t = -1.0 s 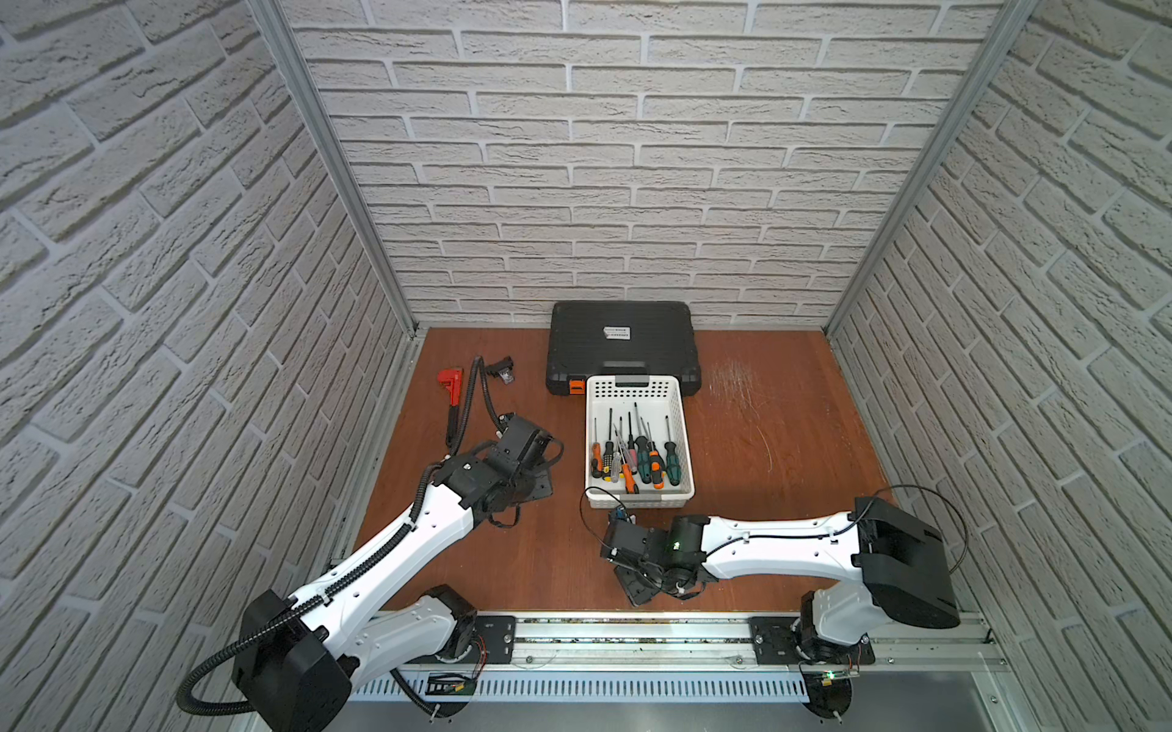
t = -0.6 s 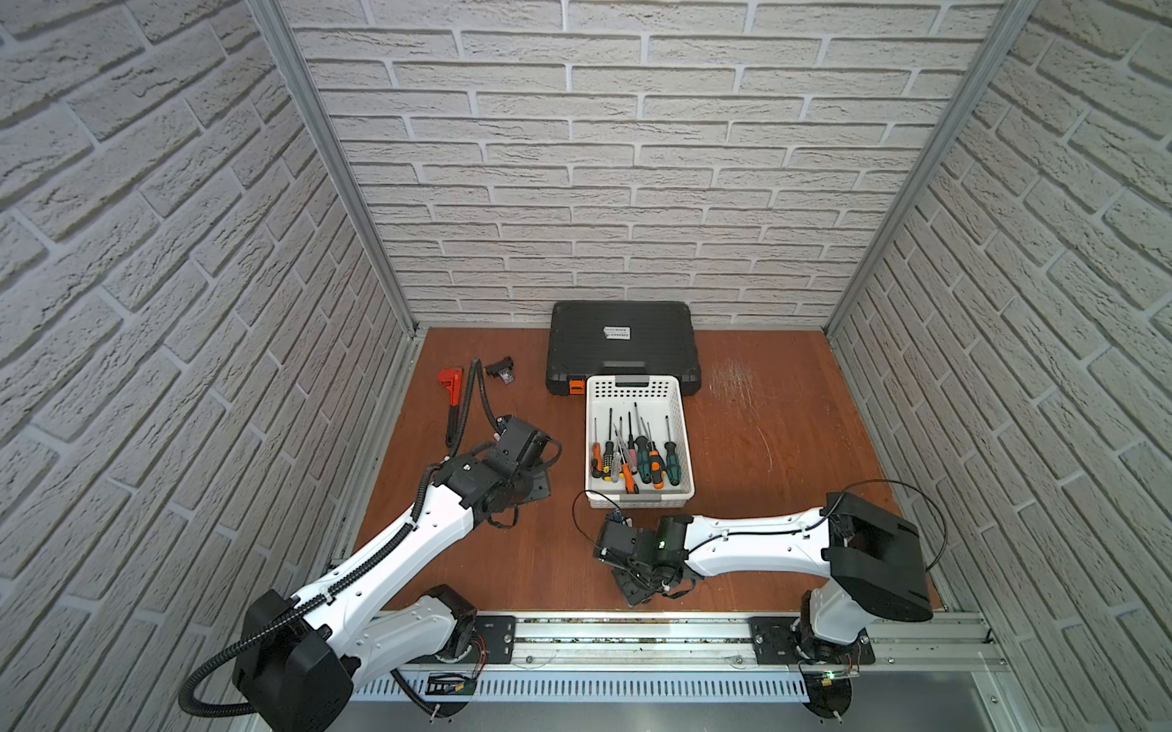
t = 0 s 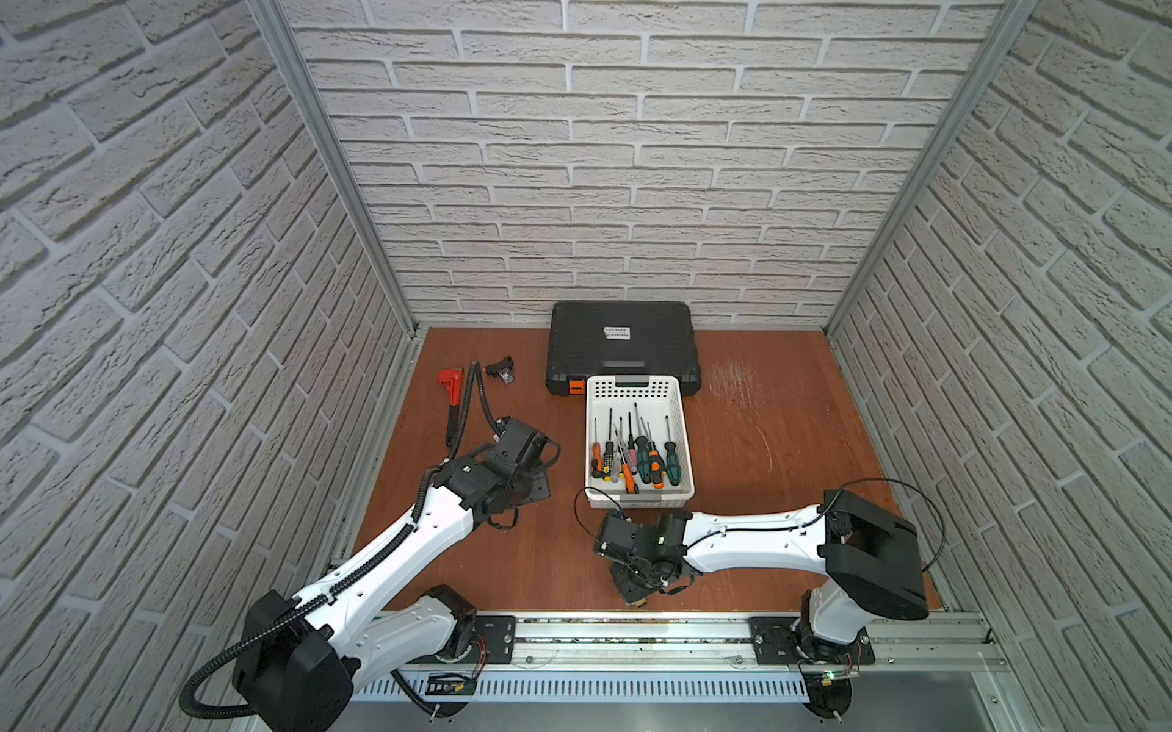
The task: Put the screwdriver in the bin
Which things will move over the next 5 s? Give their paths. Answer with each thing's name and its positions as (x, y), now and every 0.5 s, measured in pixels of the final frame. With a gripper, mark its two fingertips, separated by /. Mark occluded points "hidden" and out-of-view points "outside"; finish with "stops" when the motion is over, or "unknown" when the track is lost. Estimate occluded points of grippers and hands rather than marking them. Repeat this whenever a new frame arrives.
black and yellow screwdriver: hidden (632, 547) (618, 448) (603, 444) stops
robot's left gripper: (519, 485)/(541, 477) (521, 483)/(543, 474) (524, 475)/(546, 467) (518, 475)/(541, 464) (516, 478)/(539, 467) (516, 478)/(539, 467) (514, 478)/(539, 466) (499, 453)/(542, 433) (437, 426)/(484, 412) (423, 449)/(467, 439) (436, 432)/(479, 424)
robot's right gripper: (627, 588)/(635, 584) (646, 583)/(654, 577) (620, 470)/(628, 470) (598, 456)/(605, 457) (591, 464)/(598, 466) (592, 465)/(599, 467) (585, 461)/(608, 464) (606, 420)/(632, 419) (721, 369)/(773, 363) (740, 425)/(786, 422) (737, 437)/(780, 437)

